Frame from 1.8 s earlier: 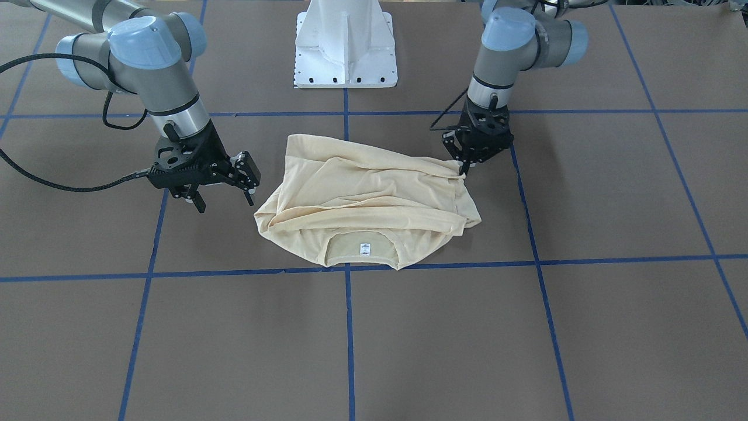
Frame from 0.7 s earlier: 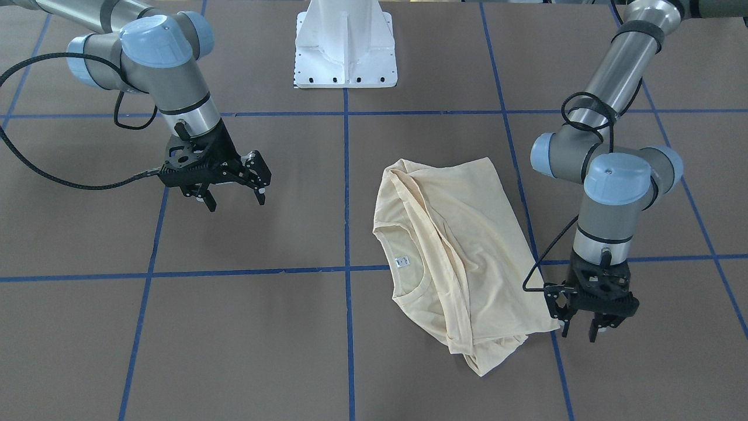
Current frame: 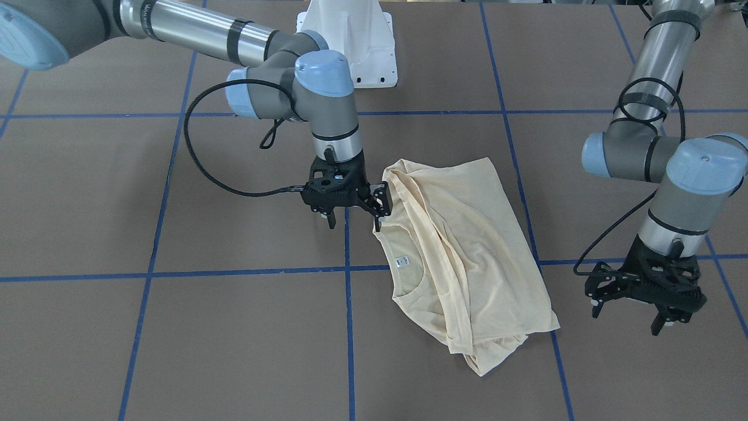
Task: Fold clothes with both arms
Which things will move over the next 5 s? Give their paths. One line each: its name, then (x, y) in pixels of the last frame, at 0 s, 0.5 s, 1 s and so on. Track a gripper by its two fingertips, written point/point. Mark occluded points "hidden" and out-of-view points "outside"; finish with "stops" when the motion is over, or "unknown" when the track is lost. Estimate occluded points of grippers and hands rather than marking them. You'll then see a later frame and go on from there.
cream T-shirt: (460, 260) (460, 260) (460, 260) (460, 260) (460, 260) (442, 252) (403, 235) (371, 221) (362, 214) stops
robot's right gripper: (376, 229)/(334, 227) (405, 228)/(371, 223) (399, 228)/(370, 225) (395, 231)/(367, 228) (387, 230)/(378, 229) (382, 227)/(382, 227) (331, 207)/(331, 207) (290, 172)/(290, 172) (291, 159)/(291, 159) (327, 171)/(298, 173) (367, 198)/(336, 199)

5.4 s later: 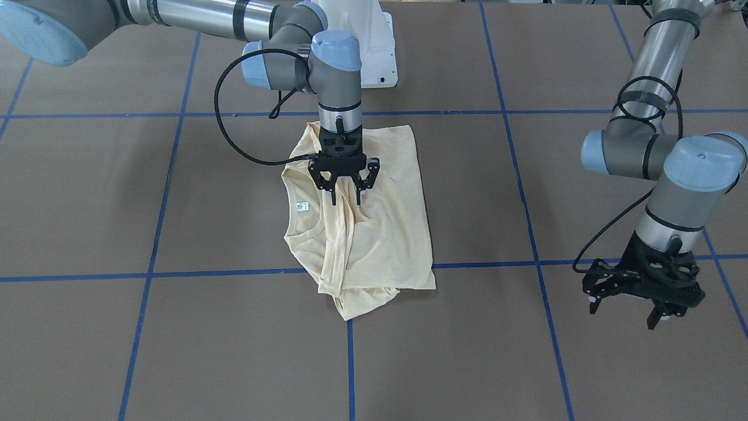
robot's left gripper: (647, 327)/(593, 312) (647, 327)/(593, 312) (647, 326)/(593, 312) (646, 326)/(593, 311) (646, 326)/(593, 311) (646, 325)/(593, 311) (603, 300)/(554, 288) (490, 201)/(453, 189) (432, 152)/(399, 144) (418, 142)/(392, 136) (412, 139)/(393, 134)
robot's right gripper: (359, 203)/(335, 203) (353, 202)/(339, 202) (344, 195)/(344, 195) (310, 190)/(310, 190) (292, 199)/(292, 199) (296, 207)/(282, 208) (308, 188)/(267, 192) (290, 166)/(248, 170) stops

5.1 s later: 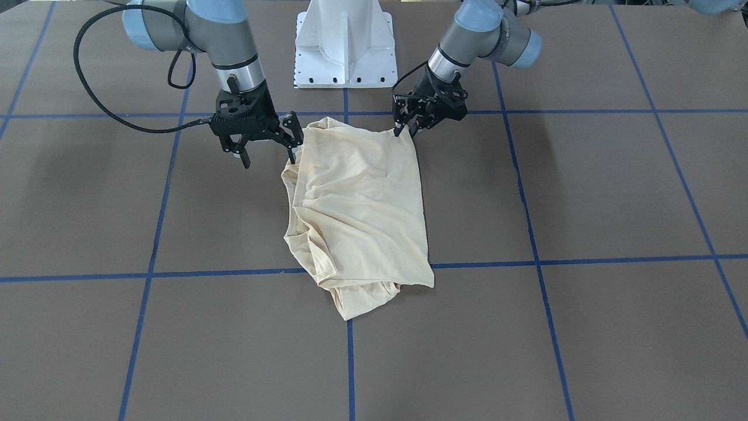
cream T-shirt: (360, 213) (360, 213) (360, 213) (360, 213) (360, 213) (360, 213) (360, 211) (359, 207) (358, 200) (357, 186) (355, 175)
robot's left gripper: (410, 138)/(394, 135) (403, 138)/(402, 138) (401, 136)/(401, 135) (401, 135)/(400, 134) (401, 134)/(400, 134) (401, 134)/(401, 134) (401, 134)/(400, 134) (399, 131)/(398, 131) (386, 94)/(385, 94) (381, 63)/(380, 63) (395, 110)/(394, 110)
robot's right gripper: (292, 163)/(250, 167) (294, 161)/(253, 165) (307, 154)/(273, 154) (307, 157)/(280, 155) (311, 157)/(290, 156) (310, 158)/(293, 157) (304, 157)/(300, 157) (303, 153)/(302, 153) (300, 123)/(299, 123) (293, 99)/(292, 99) (307, 146)/(306, 146)

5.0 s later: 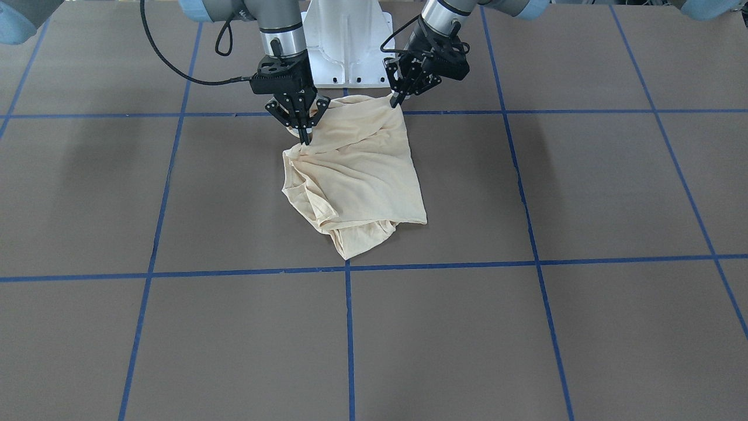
cream T-shirt: (355, 174) (356, 187) (358, 199) (358, 202) (358, 206) (358, 207) (358, 207) (357, 209) (355, 212) stops
robot's left gripper: (394, 106)/(393, 106) (412, 145)/(411, 145) (426, 180)/(426, 180) (429, 198)/(427, 198) (450, 200)/(421, 198) (477, 201)/(435, 194) (478, 201)/(436, 194) (478, 201)/(436, 194) (477, 200)/(435, 193) (477, 198)/(434, 191) (479, 184)/(436, 175)
robot's right gripper: (307, 143)/(306, 143) (302, 167)/(301, 167) (310, 198)/(309, 198) (307, 218)/(304, 217) (336, 209)/(298, 208) (359, 178)/(318, 180) (345, 180)/(328, 181) (323, 201)/(323, 201) (322, 247)/(322, 247) (337, 276)/(326, 276) (335, 275)/(292, 276)

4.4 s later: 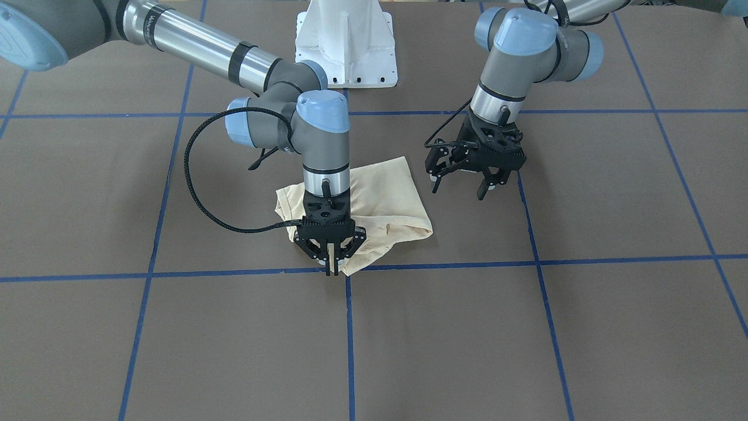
robot's left gripper: (477, 198)/(435, 192) (475, 189)/(432, 181) (528, 166)/(481, 155) (684, 157)/(626, 146) outside outside outside outside outside stops
robot's right gripper: (334, 273)/(331, 273) (340, 279)/(305, 280) (264, 244)/(213, 247) (101, 201)/(40, 209) outside outside outside outside outside outside outside

